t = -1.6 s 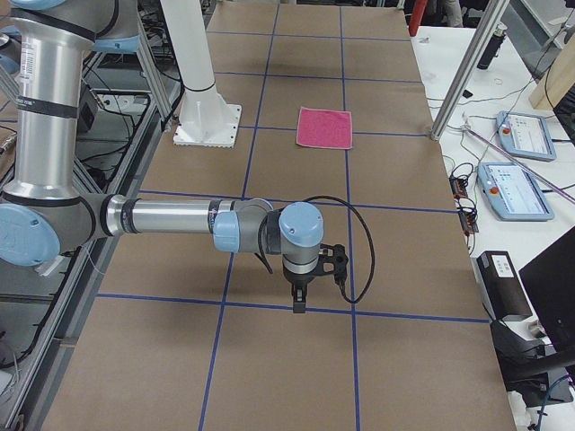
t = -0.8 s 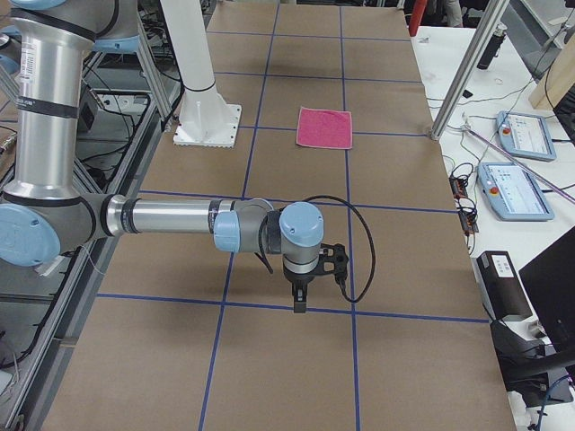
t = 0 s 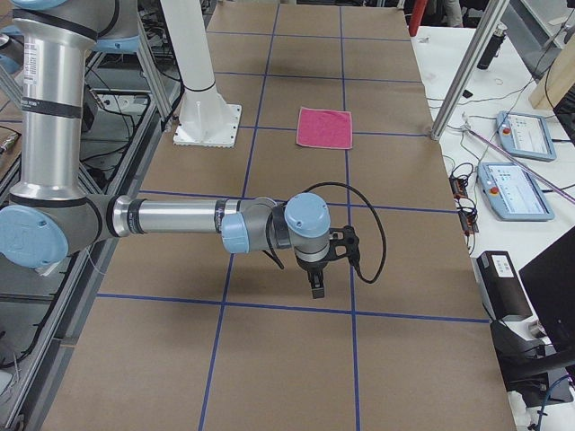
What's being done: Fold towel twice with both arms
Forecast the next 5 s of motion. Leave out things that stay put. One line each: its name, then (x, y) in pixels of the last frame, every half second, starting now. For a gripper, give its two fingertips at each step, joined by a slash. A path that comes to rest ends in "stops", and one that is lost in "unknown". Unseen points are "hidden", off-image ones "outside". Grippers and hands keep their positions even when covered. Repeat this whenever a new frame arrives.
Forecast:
robot's left gripper: outside outside (337, 6)/(334, 12) (336, 22)/(337, 25) (331, 41)/(336, 42) (321, 66)/(328, 65) (313, 82)/(322, 81) (311, 94)/(321, 95) (306, 101)/(314, 103) (303, 105)/(309, 107) (303, 107)/(307, 108)
robot's right gripper: (313, 259)/(318, 290) (319, 255)/(326, 286) (333, 226)/(336, 255) (341, 184)/(337, 210) (335, 153)/(326, 176) (324, 142)/(311, 162) (312, 133)/(299, 152) (308, 126)/(296, 145) stops

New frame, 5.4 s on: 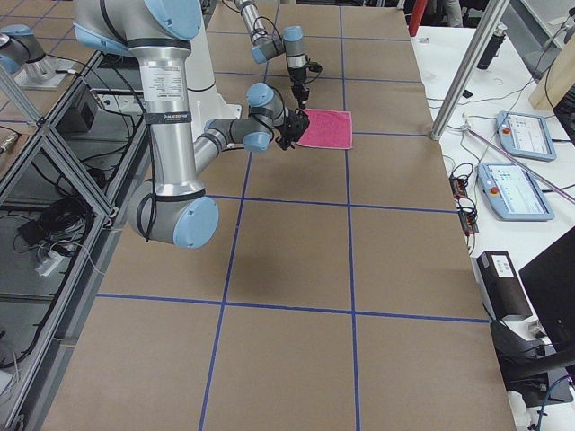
robot's right gripper: (306, 128)/(294, 146) (306, 129)/(294, 148) (308, 131)/(296, 149) (310, 129)/(299, 145) (309, 135)/(301, 145) (306, 138)/(297, 148) (302, 138)/(293, 148) (301, 138)/(294, 146) stops

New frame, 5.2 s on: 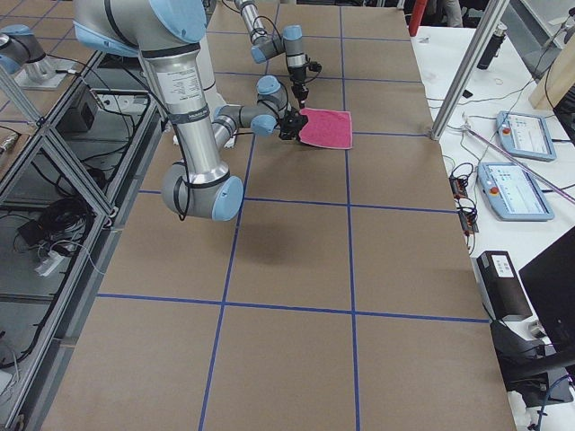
robot's left gripper: (303, 108)/(303, 108) (301, 105)/(301, 105) (297, 98)/(297, 98) (302, 99)/(302, 99) (314, 103)/(314, 103) (320, 105)/(320, 105) (323, 106)/(323, 106) (324, 106)/(324, 106) (326, 107)/(326, 107) (329, 108)/(329, 108) (332, 105)/(335, 106)
robot's right gripper: (299, 140)/(299, 140) (297, 135)/(297, 135) (293, 128)/(293, 128) (302, 133)/(302, 133) (309, 134)/(309, 134) (317, 137)/(317, 137) (322, 136)/(322, 136) (327, 140)/(327, 140) (328, 141)/(328, 141) (328, 142)/(328, 142) (335, 139)/(332, 143)

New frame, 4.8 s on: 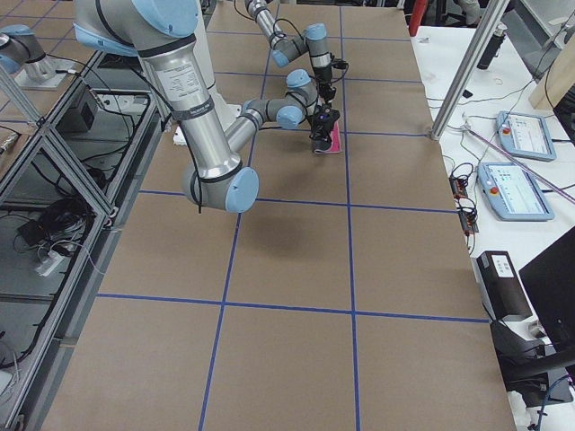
robot's left gripper: (330, 107)/(331, 107) (334, 103)/(340, 105) (334, 103)/(341, 105) (326, 102)/(336, 105) (316, 108)/(325, 111) (316, 110)/(322, 114) stops
robot's right gripper: (331, 141)/(330, 142) (340, 137)/(333, 144) (347, 134)/(336, 147) (354, 138)/(345, 155) (358, 148)/(353, 166) (359, 152)/(356, 170) stops

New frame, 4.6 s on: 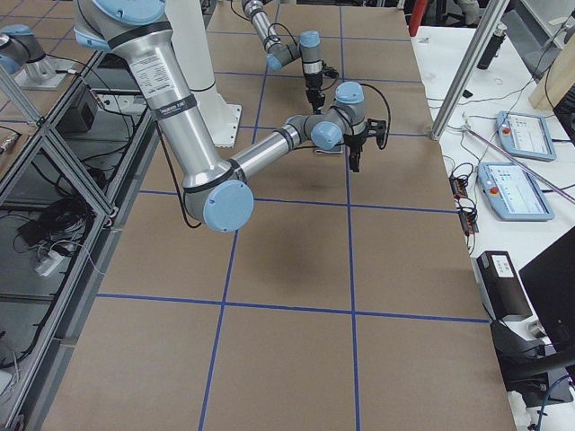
robot's left gripper: (316, 112)/(320, 114) (316, 112)/(319, 114) (316, 112)/(319, 113) (316, 112)/(318, 114) (316, 112)/(318, 114) (316, 113)/(318, 114) (317, 113)/(317, 113) (318, 114)/(318, 114) (319, 116)/(319, 116) (324, 121)/(324, 121) (330, 129)/(331, 129)
robot's right gripper: (359, 152)/(356, 170) (359, 151)/(356, 170) (359, 151)/(356, 169) (359, 151)/(356, 170) (359, 151)/(356, 170) (360, 151)/(356, 170) (360, 151)/(357, 170) (360, 151)/(357, 170) (362, 152)/(359, 171) (366, 156)/(363, 175) (369, 160)/(366, 180)

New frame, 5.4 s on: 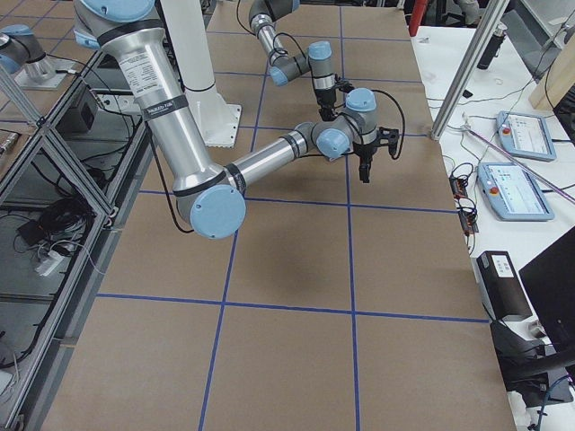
robot's left gripper: (334, 135)/(334, 135) (334, 139)/(334, 139) (333, 143)/(333, 143) (330, 138)/(336, 142) (334, 108)/(339, 118) (341, 74)/(341, 86) (353, 39)/(349, 50) (351, 10)/(345, 20) outside/(338, 0) outside outside
robot's right gripper: (369, 162)/(366, 181) (369, 162)/(366, 182) (369, 163)/(366, 183) (369, 163)/(366, 183) (375, 172)/(375, 192) (381, 199)/(386, 220) (375, 227)/(382, 251) (363, 262)/(371, 291) (344, 301)/(348, 336) (338, 297)/(339, 332) (342, 282)/(343, 316)

